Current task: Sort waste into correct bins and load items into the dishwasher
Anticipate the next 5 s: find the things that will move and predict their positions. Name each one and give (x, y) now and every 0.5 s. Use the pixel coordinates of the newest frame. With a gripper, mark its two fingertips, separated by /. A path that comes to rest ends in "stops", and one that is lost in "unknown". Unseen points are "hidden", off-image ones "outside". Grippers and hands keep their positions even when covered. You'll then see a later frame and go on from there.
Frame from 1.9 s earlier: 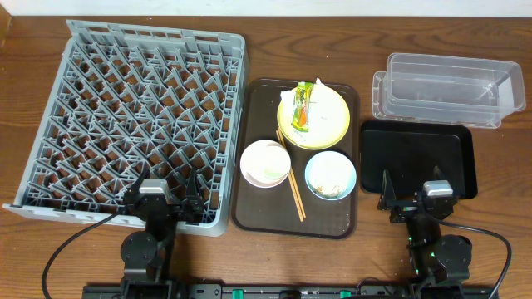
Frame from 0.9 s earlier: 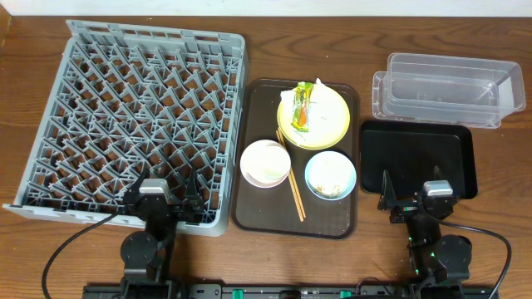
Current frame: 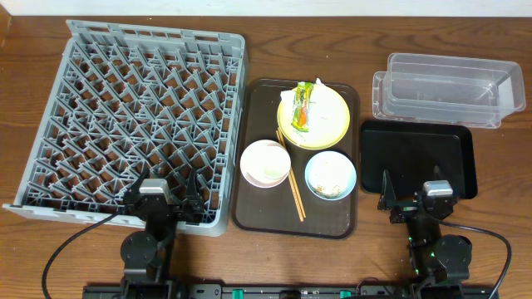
yellow-green snack wrapper: (302, 106) (302, 106) (302, 106) (302, 106) (302, 106) (302, 106) (302, 106) (304, 106) (362, 54) (424, 61) (427, 82)
white paper napkin: (312, 110) (312, 110) (312, 110) (312, 110) (312, 110) (312, 110) (312, 110) (307, 109) (355, 70) (415, 76) hidden
robot's left gripper: (152, 170)/(194, 170) (152, 170)/(194, 170) (155, 177)/(196, 176) (146, 184)/(190, 180) (145, 182)/(190, 178) (146, 183)/(190, 179) (146, 185)/(190, 180) stops
robot's right gripper: (386, 171)/(433, 168) (386, 171)/(433, 168) (387, 170)/(432, 169) (379, 143)/(425, 139) (364, 111)/(405, 105) (308, 104)/(346, 94) (298, 117)/(330, 113) (312, 125)/(312, 125) (355, 82)/(355, 82) (438, 79)/(442, 81) (406, 82)/(439, 91)

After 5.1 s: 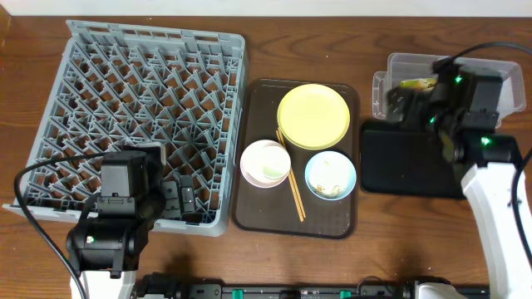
light blue bowl: (330, 175) (330, 175) (330, 175) (330, 174) (332, 170) (355, 151) (375, 140) (383, 138) (393, 137) (411, 139) (435, 143)
rice and food scraps: (330, 178) (330, 178) (330, 178) (330, 176) (332, 173) hidden (387, 148) (390, 154) (398, 162) (403, 162) (408, 159)
robot's right gripper: (388, 94)/(428, 100) (316, 169)/(342, 156) (299, 194)/(315, 183) (302, 193)/(311, 189) (309, 182)/(309, 182) (320, 162)/(320, 162) (363, 135)/(363, 135) (373, 129)/(373, 129) (391, 126)/(391, 126) (421, 125)/(421, 125) (449, 128)/(449, 128)

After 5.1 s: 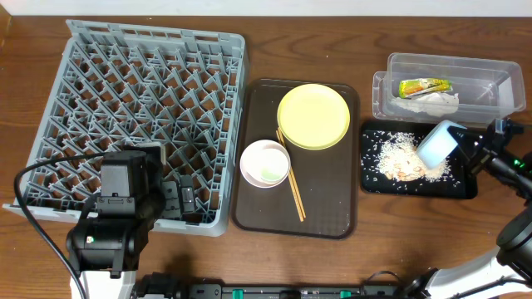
light blue bowl: (440, 144) (438, 144) (439, 138) (418, 149) (377, 136) (328, 110) (299, 115) stops
white cup: (271, 164) (271, 164) (271, 164) (271, 164) (271, 164) (271, 164) (271, 164) (271, 164) (272, 163) (275, 163) (285, 148)
robot's right gripper: (450, 129)/(450, 129) (451, 127)/(451, 127) (448, 127)/(448, 127) (422, 140)/(422, 140) (366, 142)/(366, 142) (310, 107)/(310, 107) (297, 129)/(299, 128) (294, 123)/(309, 114) (286, 154)/(300, 147) (284, 162)/(285, 161) (299, 142)/(299, 142)

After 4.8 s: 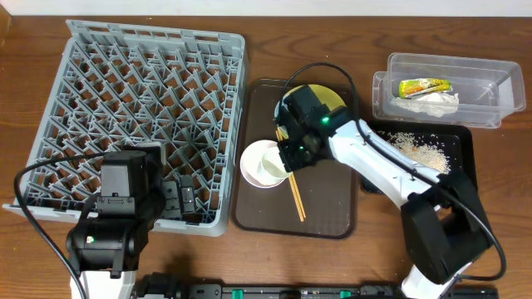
white cup: (276, 163) (297, 125) (294, 119) (296, 121) (296, 122) (296, 123) (296, 123) (296, 122) (288, 120) (247, 111) (194, 134)
robot's left gripper: (146, 188)/(190, 183) (172, 166)/(212, 163) (236, 120)/(254, 125) (281, 116)/(289, 128) (295, 123)/(300, 133) (296, 121)/(303, 129) (296, 120)/(303, 127) (296, 120)/(302, 125) (291, 117)/(298, 126) (241, 108)/(252, 112) (166, 148)/(189, 139)
robot's right gripper: (288, 160)/(288, 160) (316, 121)/(316, 121) (300, 112)/(300, 112) (300, 114)/(300, 114) (300, 115)/(300, 115) (300, 116)/(300, 116) (298, 116)/(298, 116) (297, 115)/(297, 115) (296, 119)/(294, 115) (313, 105)/(312, 102) (324, 123)/(330, 123)

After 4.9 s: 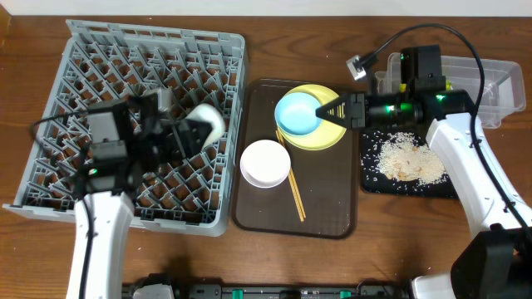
white cup: (202, 126) (163, 163) (153, 176) stops
robot's left gripper: (186, 136)/(206, 130) (131, 175)/(158, 163) (139, 183)/(165, 172) (136, 178)/(172, 162) (189, 140)/(228, 139) (263, 157)/(297, 171) (275, 178)/(282, 181) (280, 180)/(286, 183) (279, 179)/(285, 182) (279, 182)/(280, 183) (296, 173)/(297, 173)
robot's right gripper: (318, 114)/(323, 115) (353, 130)/(364, 128) (357, 131)/(370, 129) (350, 136)/(378, 132) (393, 137)/(427, 141) (398, 139)/(435, 144) (398, 140)/(435, 144) (398, 142)/(435, 146) stops

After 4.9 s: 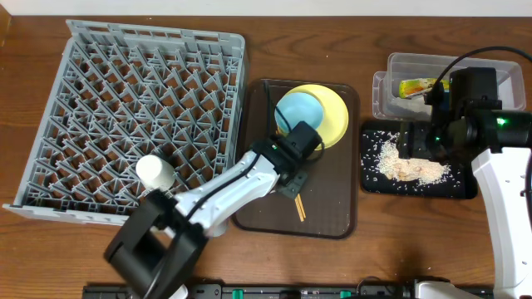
pale pink bowl: hidden hidden (207, 99) (183, 100) (165, 108) (164, 115) (167, 120) stops
robot's left gripper: (287, 180)/(288, 180) (278, 136)/(279, 137) (216, 92)/(217, 92) (184, 91)/(184, 90) (155, 98)/(154, 92) (144, 115)/(143, 97) (134, 100)/(155, 84) (222, 79)/(261, 86) (301, 102)/(331, 122) (305, 126)/(320, 136) (303, 136)/(313, 143)
robot's right gripper: (398, 145)/(435, 149) (398, 145)/(435, 149) (398, 145)/(435, 149) (398, 145)/(435, 149) (398, 147)/(435, 151) (398, 148)/(435, 152) (399, 147)/(436, 152) (399, 147)/(437, 151) (406, 151)/(446, 155) stops

